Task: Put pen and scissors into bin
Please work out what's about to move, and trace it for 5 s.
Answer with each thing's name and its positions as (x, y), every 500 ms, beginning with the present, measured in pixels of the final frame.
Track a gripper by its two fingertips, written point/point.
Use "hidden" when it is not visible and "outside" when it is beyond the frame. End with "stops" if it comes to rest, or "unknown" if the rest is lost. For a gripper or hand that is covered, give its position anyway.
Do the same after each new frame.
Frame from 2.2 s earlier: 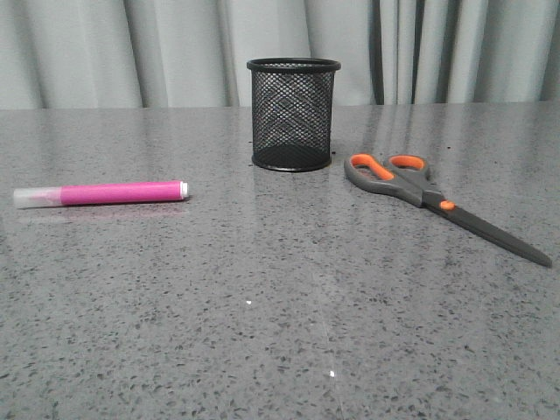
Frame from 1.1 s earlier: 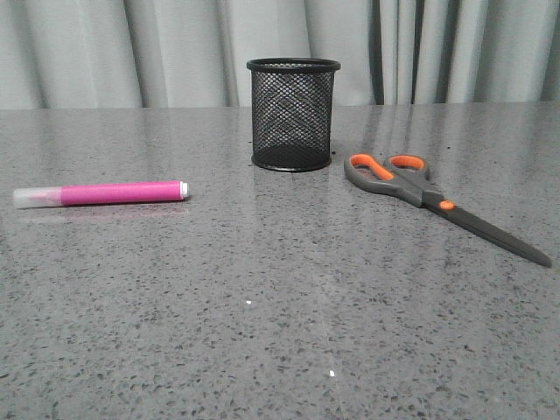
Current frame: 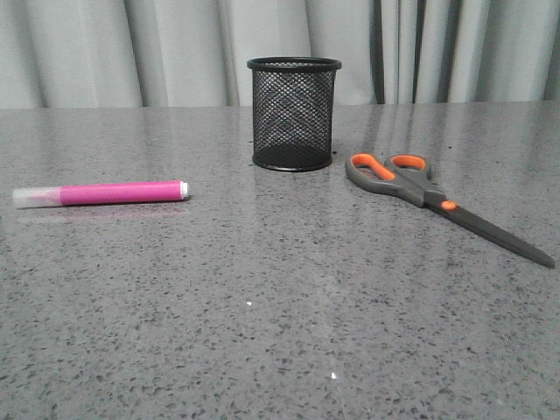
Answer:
pink pen: (101, 194) (101, 194) (101, 194) (101, 194) (98, 196) (95, 197) (142, 119) (250, 8) (314, 28) (300, 63) (289, 98)
robot's left gripper: outside outside outside (25, 77)/(31, 93) (141, 179)/(134, 203) (142, 204)/(138, 219) (151, 169)/(150, 174) outside (341, 41)/(348, 41) (342, 38)/(354, 38) outside

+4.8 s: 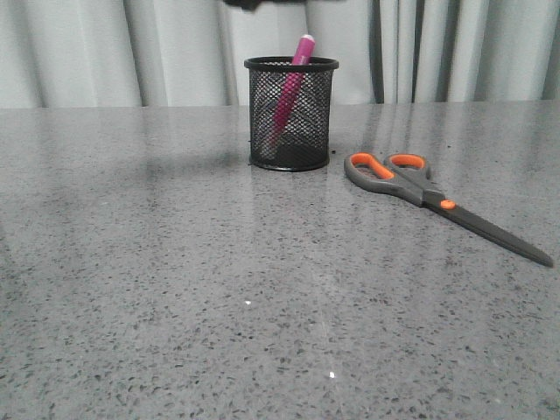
grey and orange scissors: (435, 201) (435, 201) (435, 201) (435, 201) (435, 201) (435, 201) (434, 192) (381, 112) (328, 32) (297, 19) (288, 46)
robot's left gripper: (331, 8)/(362, 6) outside outside outside outside outside stops
robot's right gripper: outside outside outside (446, 115)/(497, 111) (411, 176)/(458, 167) (398, 201)/(442, 189) (413, 198)/(431, 193) outside outside outside (273, 32)/(292, 30)

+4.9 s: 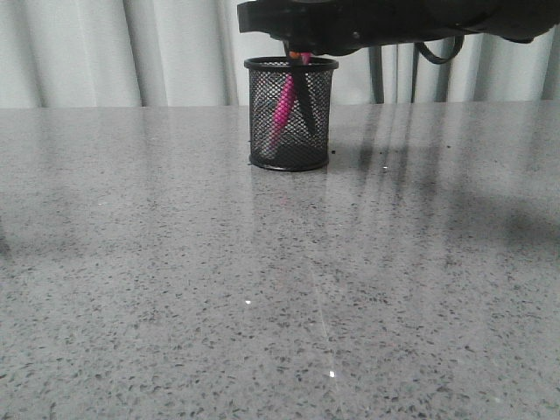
grey and orange scissors: (290, 41) (282, 62) (274, 74) stops
robot's right gripper: (275, 28)/(294, 26) (263, 43)/(286, 41) (261, 6)/(294, 4) outside outside stops

